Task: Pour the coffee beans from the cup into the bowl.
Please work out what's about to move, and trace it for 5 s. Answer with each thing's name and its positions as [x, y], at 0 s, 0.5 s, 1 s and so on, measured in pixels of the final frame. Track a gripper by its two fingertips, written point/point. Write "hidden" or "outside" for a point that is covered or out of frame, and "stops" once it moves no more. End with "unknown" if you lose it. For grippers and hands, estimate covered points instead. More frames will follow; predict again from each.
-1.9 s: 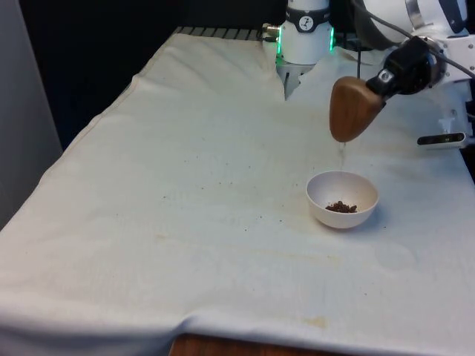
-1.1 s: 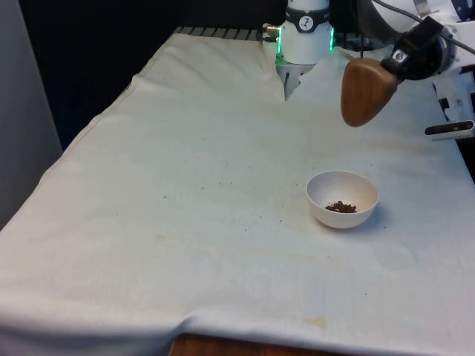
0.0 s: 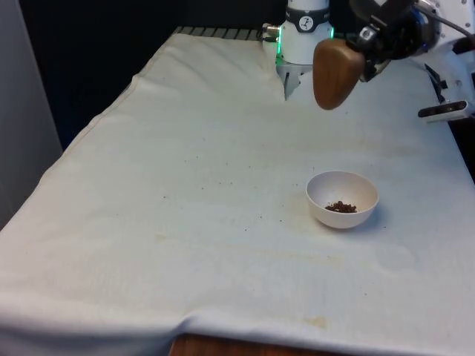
brown wooden cup: [337, 73] [316, 75] [294, 77] [275, 80] [263, 87] [254, 94] [251, 101] [252, 107] [256, 113] [257, 120] [259, 127]
black two-finger gripper: [349, 44]/[351, 50] [323, 46]/[326, 53] [298, 49]/[301, 55] [276, 54]/[279, 60] [261, 65]/[265, 70] [250, 75]/[255, 79] [246, 85]/[250, 88] [246, 93]/[250, 96] [246, 100]/[252, 103] [245, 109]/[251, 112] [245, 118]/[251, 121]

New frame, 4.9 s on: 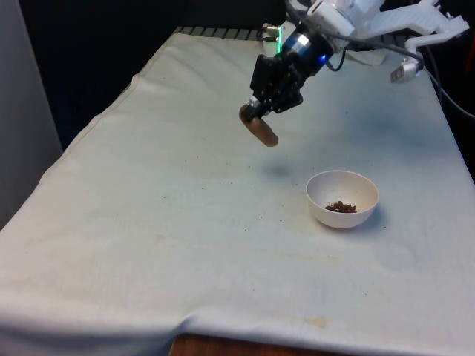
brown wooden cup: [259, 125] [260, 134] [263, 143] [265, 146] [267, 148] [264, 148] [263, 146] [270, 146] [277, 145] [283, 145] [286, 146]
black two-finger gripper: [245, 116]/[251, 119] [244, 125]/[250, 128] [245, 135]/[252, 137] [245, 139]/[252, 141] [244, 142]/[252, 144] [241, 144]/[249, 145] [240, 143]/[248, 144] [246, 144]/[254, 144] [253, 145]/[261, 145] [258, 147]/[267, 146] [260, 149]/[272, 147]

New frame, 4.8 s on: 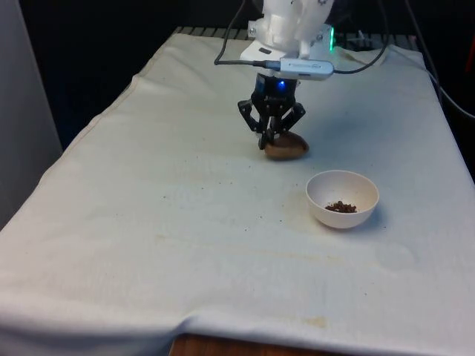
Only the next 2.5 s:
black two-finger gripper: [261, 148]/[270, 146] [259, 151]/[274, 149] [257, 154]/[278, 151] [248, 145]/[287, 141] [244, 129]/[292, 124] [244, 108]/[294, 104]

